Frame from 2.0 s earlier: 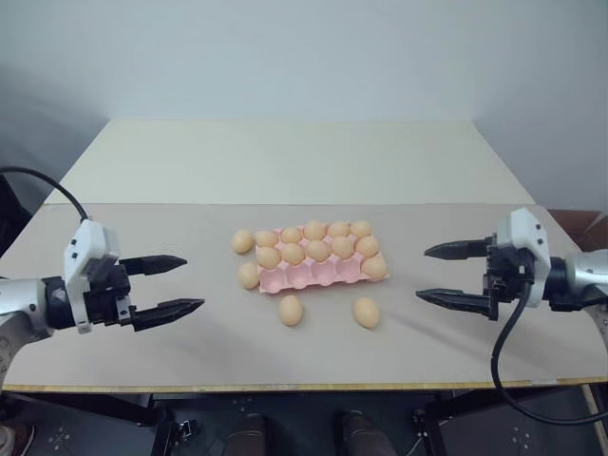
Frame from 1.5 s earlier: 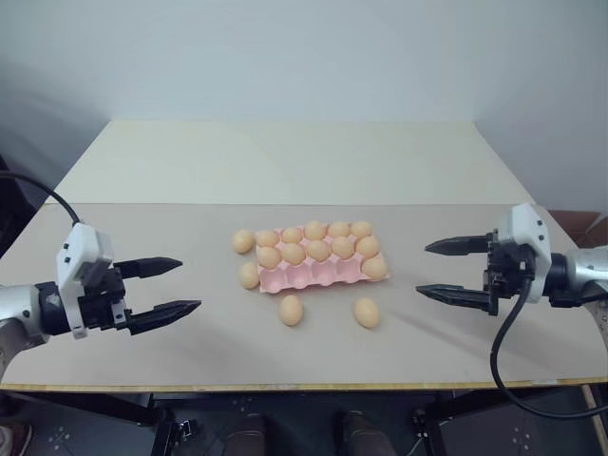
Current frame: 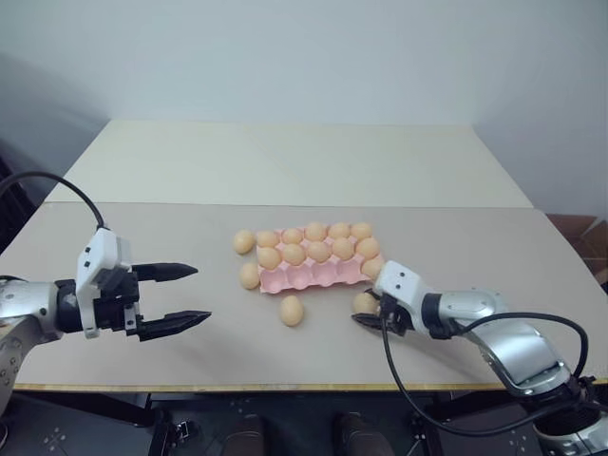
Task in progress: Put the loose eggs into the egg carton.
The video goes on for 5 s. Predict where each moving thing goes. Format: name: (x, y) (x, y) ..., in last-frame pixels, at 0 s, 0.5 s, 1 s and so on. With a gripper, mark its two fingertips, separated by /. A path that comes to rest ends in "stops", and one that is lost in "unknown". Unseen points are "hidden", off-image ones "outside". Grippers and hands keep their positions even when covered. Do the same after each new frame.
beige egg: (366, 305) (357, 286) (353, 279) (350, 272) stops
beige egg: (291, 311) (291, 311) (291, 311) (291, 311) (291, 311) (290, 305) (289, 295) (297, 277) (319, 262) (324, 272) (324, 272)
left gripper: (198, 271)/(212, 313) (186, 272)/(200, 314) (171, 273)/(185, 315) (157, 275)/(171, 316) (230, 286)/(246, 324) (265, 290)/(284, 321) (275, 283)/(295, 307) (293, 268)/(311, 287) (309, 246)/(330, 268) (252, 246)/(276, 278) (172, 255)/(193, 291)
right gripper: (365, 291)/(351, 316) (382, 273)/(370, 305) (408, 269)/(400, 307) (434, 264)/(429, 310) (426, 259)/(421, 306) (424, 255)/(416, 304) (426, 253)/(415, 301) (426, 250)/(412, 298) (425, 249)/(409, 298) (424, 243)/(407, 289) (419, 240)/(407, 286)

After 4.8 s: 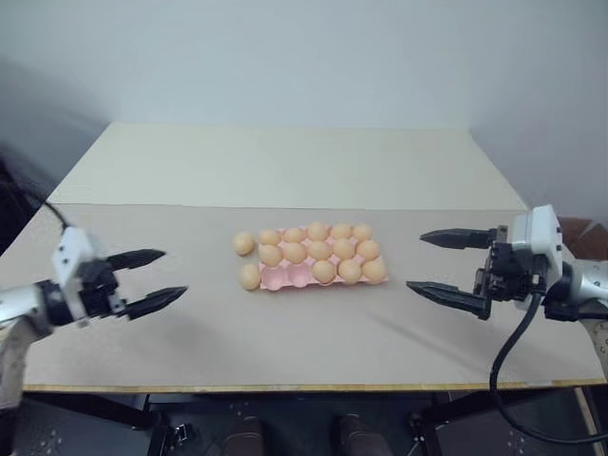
beige egg: (249, 276) (249, 276) (249, 276) (250, 276) (247, 272) (270, 264) (295, 269) (300, 274) stops
left gripper: (166, 253)/(188, 288) (182, 257)/(201, 295) (219, 258)/(234, 291) (245, 260)/(257, 289) (246, 260)/(257, 286) (267, 253)/(279, 278) (292, 246)/(301, 278) (262, 240)/(272, 275) (211, 245)/(227, 280) (179, 240)/(204, 270) (227, 223)/(251, 242)
right gripper: (420, 237)/(406, 283) (419, 244)/(409, 289) (421, 247)/(413, 294) (425, 247)/(415, 295) (428, 246)/(416, 294) (428, 245)/(414, 292) (428, 246)/(413, 293) (428, 244)/(412, 291) (426, 241)/(413, 285) (424, 238)/(413, 281) (422, 240)/(409, 285)

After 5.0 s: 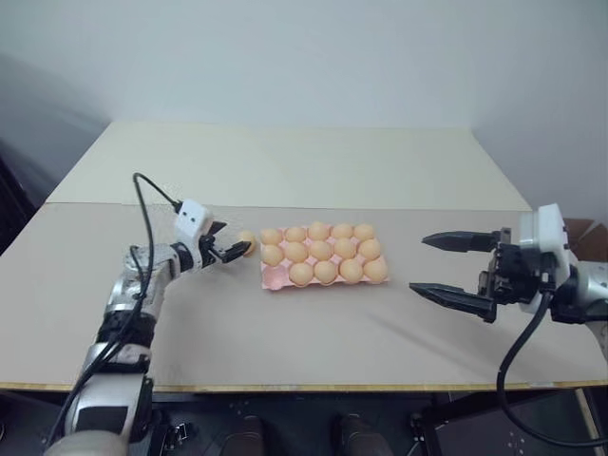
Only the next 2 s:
beige egg: (243, 242) (243, 242) (263, 254) (271, 267) (272, 273)
left gripper: (227, 223)/(251, 242) (239, 234)/(257, 245) (260, 244)/(278, 261) (258, 238)/(274, 266) (190, 250)/(211, 282)

